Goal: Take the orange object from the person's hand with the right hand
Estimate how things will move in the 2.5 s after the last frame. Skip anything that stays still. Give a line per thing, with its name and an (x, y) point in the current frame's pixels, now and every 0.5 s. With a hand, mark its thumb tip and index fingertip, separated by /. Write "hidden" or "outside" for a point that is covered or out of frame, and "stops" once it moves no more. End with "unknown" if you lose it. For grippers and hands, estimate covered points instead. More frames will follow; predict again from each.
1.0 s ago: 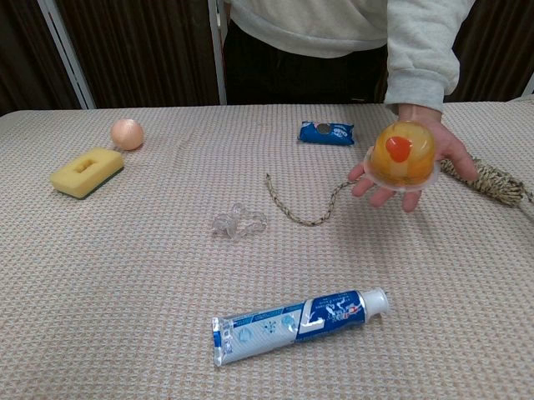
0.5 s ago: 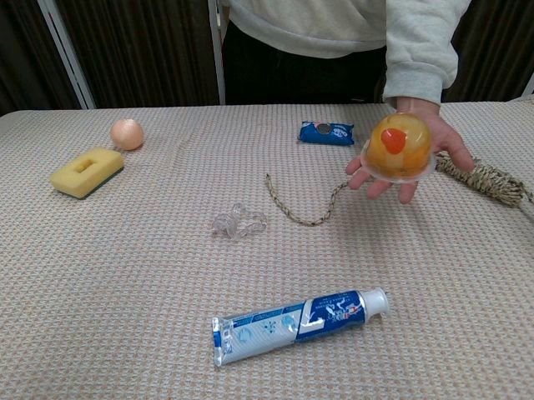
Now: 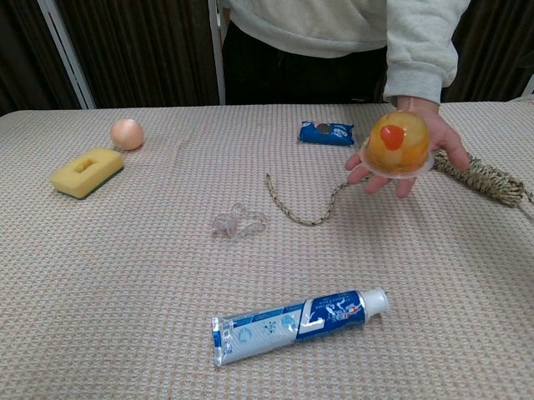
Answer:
orange fruit jelly cup: (397, 144) (393, 146) (388, 141) (384, 128) (466, 116) (520, 189)
hand (human) on the left: (464, 167)/(401, 195) (459, 174)/(395, 197) (453, 176)/(387, 196) (447, 179)/(378, 197) (437, 175)/(368, 193) (437, 170)/(367, 187)
right hand (robot): outside (431, 152)/(401, 83) (371, 155)/(351, 106) (360, 132)/(353, 104) (441, 120)/(435, 91) (505, 191)/(501, 166)

